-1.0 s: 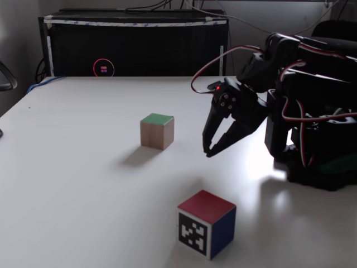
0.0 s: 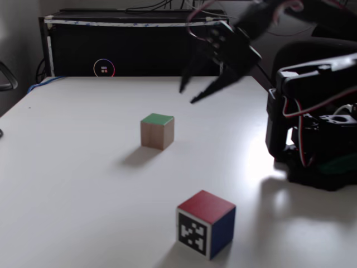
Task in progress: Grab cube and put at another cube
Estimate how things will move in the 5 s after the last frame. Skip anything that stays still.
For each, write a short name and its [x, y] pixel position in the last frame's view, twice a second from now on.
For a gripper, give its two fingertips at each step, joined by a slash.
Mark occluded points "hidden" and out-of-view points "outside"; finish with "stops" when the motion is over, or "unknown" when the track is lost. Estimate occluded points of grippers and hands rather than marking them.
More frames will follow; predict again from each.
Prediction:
wooden cube with green top: [157, 131] [157, 131] [157, 131] [157, 131] [157, 131] [157, 123] [175, 89] [188, 143] [204, 162] [206, 178] [205, 187]
gripper: [189, 103]/[181, 96] [169, 107]/[144, 94] [169, 112]/[140, 100] [174, 128]/[144, 120] [168, 134]/[141, 127] [165, 134]/[146, 129] [184, 104]/[159, 89] [202, 151]/[169, 148] [219, 169]/[185, 169] [223, 187]/[188, 191] [221, 192]/[176, 197]

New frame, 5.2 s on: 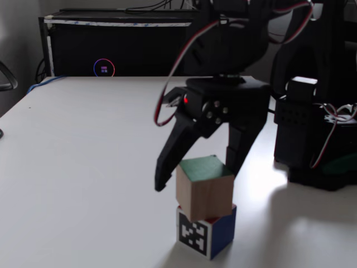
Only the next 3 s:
gripper: [222, 190]/[161, 197] [225, 168]/[156, 169] [170, 81]/[116, 37] [166, 97]/[124, 53] [169, 121]/[168, 119] [178, 143]/[178, 143] [203, 156]/[203, 156]

